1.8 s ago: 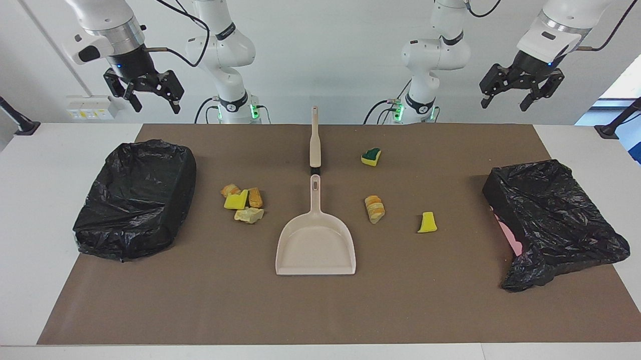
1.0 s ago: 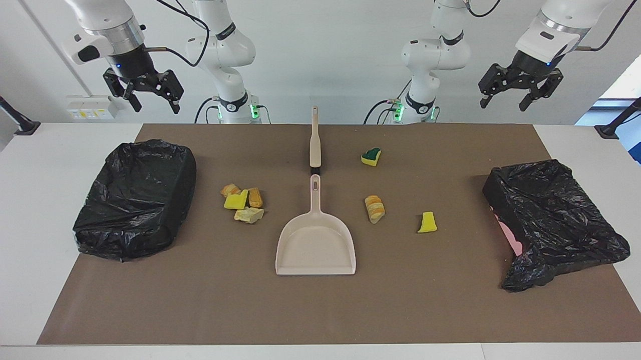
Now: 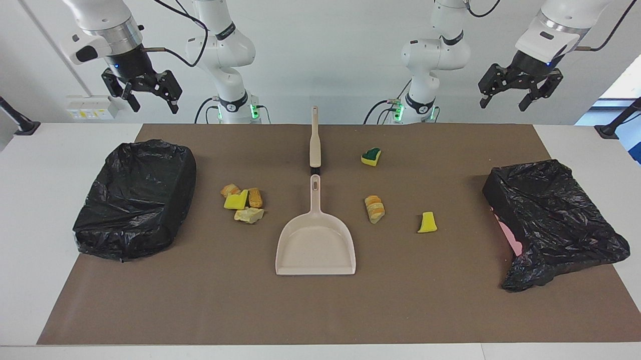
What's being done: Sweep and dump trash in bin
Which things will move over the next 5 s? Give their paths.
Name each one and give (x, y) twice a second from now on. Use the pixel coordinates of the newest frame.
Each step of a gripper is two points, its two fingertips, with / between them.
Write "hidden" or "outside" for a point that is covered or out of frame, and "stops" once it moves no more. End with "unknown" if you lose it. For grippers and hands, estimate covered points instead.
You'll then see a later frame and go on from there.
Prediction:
robot's left gripper: (485, 106)/(521, 108) (485, 106)/(521, 108) (482, 105)/(518, 108) (448, 100)/(484, 106) (389, 103)/(422, 110) (341, 112)/(371, 117) (312, 119)/(337, 123) (308, 124)/(332, 127) (303, 121)/(326, 123) (309, 125)/(319, 126) (314, 121)/(320, 121)
robot's right gripper: (139, 110)/(175, 111) (140, 110)/(175, 112) (139, 110)/(174, 112) (139, 111)/(174, 113) (139, 111)/(174, 113) (140, 111)/(175, 113) (143, 119)/(178, 121) (179, 168)/(214, 167) (234, 186)/(265, 187) (278, 198)/(307, 201) (296, 200)/(325, 202)

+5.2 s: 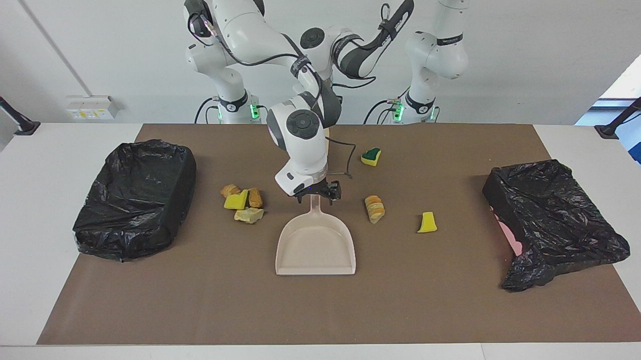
beige dustpan: (316, 237) (316, 237) (316, 237) (314, 239) (309, 233) (289, 202) (284, 187) (312, 189) (322, 192) stops
beige hand brush: hidden (359, 135) (370, 130) (370, 136) (369, 152) (373, 173) (389, 172) (424, 195) (453, 207) (440, 210) (445, 212)
green and yellow sponge: (371, 157) (371, 157) (371, 157) (370, 158) (370, 167) (370, 189) stops
robot's left gripper: (322, 116)/(329, 116) (349, 112)/(355, 111) (351, 113)/(356, 108) (343, 125)/(346, 120) (345, 147)/(347, 142) (348, 167)/(350, 162) (366, 157)/(371, 153) (412, 171)/(419, 170) (446, 180)/(454, 180) (438, 182)/(446, 184) (445, 185)/(453, 186)
robot's right gripper: (301, 201)/(330, 203) (301, 195)/(328, 196) (304, 193)/(322, 193) (309, 193)/(318, 193) (279, 193)/(288, 189) (243, 177)/(249, 170) (238, 176)/(241, 168) (268, 177)/(271, 170) (280, 180)/(282, 173) stops

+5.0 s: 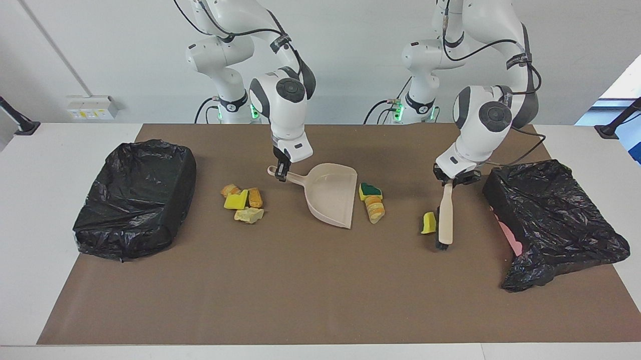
beige dustpan: (325, 193) (325, 193) (325, 193) (325, 193) (325, 193) (320, 192) (285, 184) (201, 179) (136, 177) (112, 175) (108, 165)
beige hand brush: (445, 212) (442, 211) (385, 190) (345, 167) (355, 160) (358, 151) (349, 142) (342, 138) (338, 135) stops
green and yellow sponge: (370, 191) (370, 191) (353, 181) (323, 180) (325, 181) (320, 180) (288, 171) (208, 165) (145, 162) (122, 162) (120, 154)
striped bread piece: (375, 209) (375, 209) (359, 204) (328, 197) (330, 198) (325, 197) (290, 189) (204, 184) (138, 182) (119, 180) (126, 171)
yellow sponge piece: (429, 223) (434, 221) (375, 199) (335, 180) (344, 183) (339, 182) (307, 176) (226, 172) (163, 171) (141, 168) (142, 157)
robot's left gripper: (444, 185)/(452, 186) (441, 184)/(449, 186) (389, 166)/(396, 167) (342, 141)/(349, 142) (352, 132)/(359, 133) (352, 126)/(359, 126) (341, 120)/(348, 119) (330, 113)/(336, 112) (331, 118)/(337, 117) (322, 120)/(345, 119) (345, 133)/(374, 135)
robot's right gripper: (283, 181)/(286, 174) (283, 181)/(285, 174) (283, 181)/(285, 174) (283, 181)/(285, 174) (283, 181)/(285, 174) (282, 180)/(284, 173) (238, 168)/(242, 161) (155, 155)/(161, 148) (76, 149)/(86, 142) (47, 156)/(54, 149) (43, 156)/(47, 147)

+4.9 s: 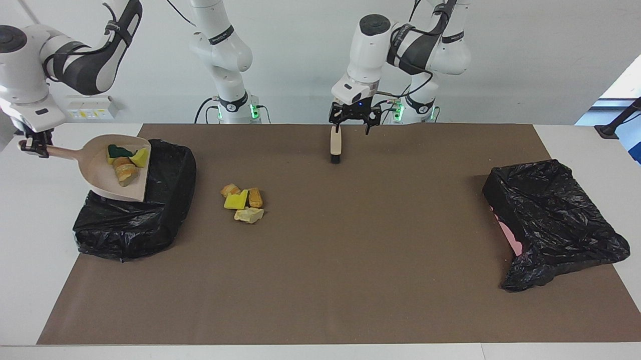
beige dustpan: (108, 166) (107, 163) (102, 164) (110, 161) (152, 155) (198, 159) (242, 173) (297, 203) (338, 227) (349, 234) (350, 234)
green and yellow sponge: (119, 154) (126, 152) (139, 162) (159, 161) hidden (165, 161) stops
striped bread piece: (124, 171) (132, 170) (165, 172) (166, 173) hidden (168, 174) stops
yellow sponge piece: (140, 157) (150, 157) (156, 165) (152, 168) hidden (152, 166) stops
robot's left gripper: (338, 131)/(365, 133) (384, 133)/(417, 136) (427, 122)/(463, 125) (457, 119)/(493, 121) (467, 119)/(504, 122) (478, 113)/(516, 117) stops
robot's right gripper: (44, 156)/(47, 147) (44, 152)/(46, 143) (39, 149)/(41, 139) (49, 141)/(51, 131) (95, 122)/(100, 113) (156, 110)/(164, 104) (205, 121)/(215, 118) (288, 153)/(299, 153) (328, 179)/(338, 179) (338, 186)/(347, 185) (336, 189)/(349, 188)

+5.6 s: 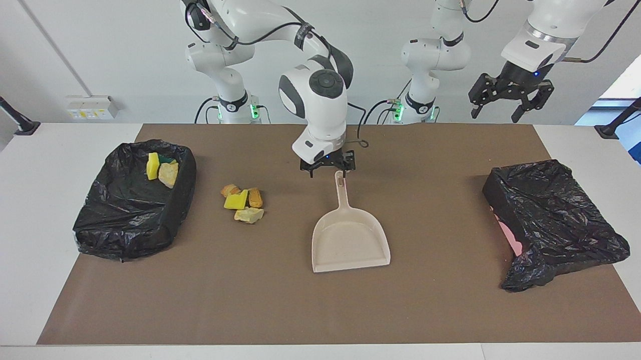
beige dustpan: (350, 234) (350, 234) (350, 234) (350, 234) (350, 234) (350, 234) (350, 234) (350, 234) (350, 234) (343, 231) (333, 223)
beige hand brush: (335, 134) (335, 134) (335, 134) (335, 134) (335, 134) (335, 134) (327, 134) (306, 139) (260, 156) (225, 169) (207, 178)
robot's left gripper: (476, 117)/(513, 120) (425, 146)/(460, 148) (381, 167)/(413, 170) (343, 186)/(372, 189) (334, 187)/(361, 190) (333, 190)/(360, 192) (331, 191)/(357, 193) (329, 190)/(354, 191) (330, 190)/(349, 191) (335, 191)/(345, 192) (350, 179)/(359, 182)
robot's right gripper: (313, 175)/(343, 175) (305, 116)/(334, 116) (317, 102)/(342, 101) (330, 112)/(353, 112) (328, 114)/(350, 115) (333, 117)/(341, 117) (327, 114)/(333, 115) (307, 117)/(313, 118) (266, 125)/(273, 127) (227, 146)/(235, 148) (203, 151)/(211, 151)

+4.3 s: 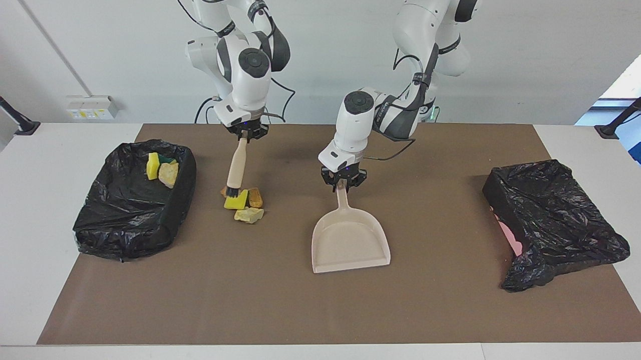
beige dustpan: (350, 234) (337, 227) (331, 217) (330, 206) (330, 198) (330, 193) stops
beige hand brush: (237, 164) (212, 174) (216, 180) (239, 182) (265, 182) (290, 181) (275, 175) (256, 189) (253, 202) (272, 197) (302, 181)
yellow sponge piece: (236, 200) (236, 200) (238, 200) (253, 200) (278, 204) (304, 210) (304, 211) (304, 211) (304, 211) (315, 209) (330, 207)
small croissant piece: (230, 191) (230, 191) (231, 191) (238, 192) (258, 193) (284, 192) (290, 195) (290, 195) (290, 195) (301, 190) (317, 183)
orange-brown nugget: (254, 198) (254, 198) (254, 198) (263, 194) (285, 193) (312, 195) (311, 194) (311, 194) (311, 193) (322, 192) (338, 191)
pale bread chunk: (248, 215) (248, 215) (248, 215) (255, 220) (260, 224) (261, 226) (261, 226) (263, 225) (266, 224) (287, 215) (318, 204)
robot's left gripper: (334, 191)/(345, 192) (340, 186)/(349, 188) (359, 178)/(366, 183) (367, 178)/(372, 185) (369, 175)/(372, 183) stops
robot's right gripper: (241, 139)/(248, 141) (212, 149)/(220, 150) (210, 154)/(217, 155) (230, 159)/(237, 159) (262, 160)/(269, 160) (291, 161)/(298, 160) (274, 152)/(281, 150) (228, 161)/(235, 159) (223, 179)/(231, 176) (264, 178)/(271, 176) (293, 157)/(300, 155)

